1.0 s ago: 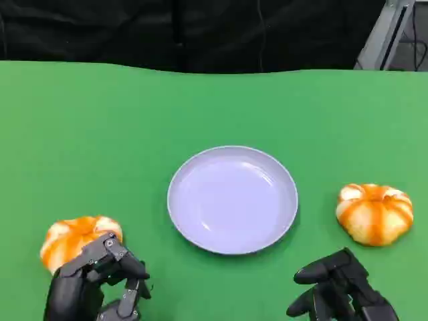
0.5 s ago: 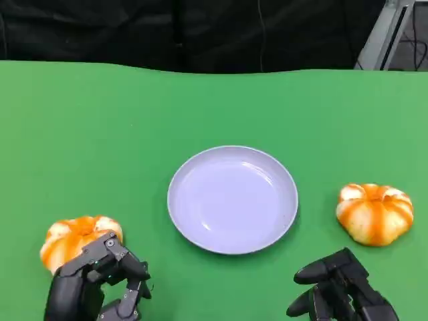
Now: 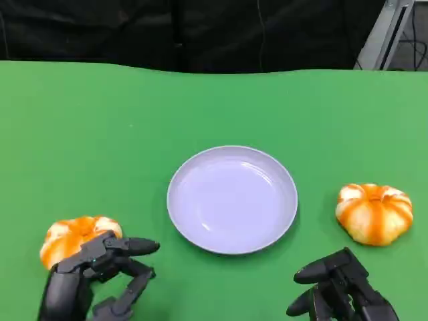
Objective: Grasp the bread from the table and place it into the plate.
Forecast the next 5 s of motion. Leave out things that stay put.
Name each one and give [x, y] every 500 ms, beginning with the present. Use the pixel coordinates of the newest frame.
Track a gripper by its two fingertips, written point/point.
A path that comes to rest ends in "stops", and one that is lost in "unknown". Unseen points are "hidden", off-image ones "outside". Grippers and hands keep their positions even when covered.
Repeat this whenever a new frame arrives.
round orange-striped bread: [81, 247] [81, 247] [81, 247] [81, 247] [96, 239] [128, 213] [182, 187] [229, 190] [229, 211] stops
left gripper: [153, 272]/[159, 246] [134, 278]/[130, 211] [117, 280]/[115, 207] [107, 276]/[106, 218] [123, 250]/[124, 223] [152, 228]/[158, 199] [200, 202]/[209, 174] [239, 223]/[258, 171] [224, 234]/[252, 159] [211, 245]/[223, 168] [180, 261]/[185, 214]
right gripper: [287, 313]/[294, 279] [285, 313]/[292, 279] [282, 315]/[290, 280] [280, 314]/[287, 280] [281, 313]/[288, 279] [280, 312]/[287, 278] [283, 312]/[290, 277] [279, 314]/[286, 279] [280, 316]/[287, 282] stops

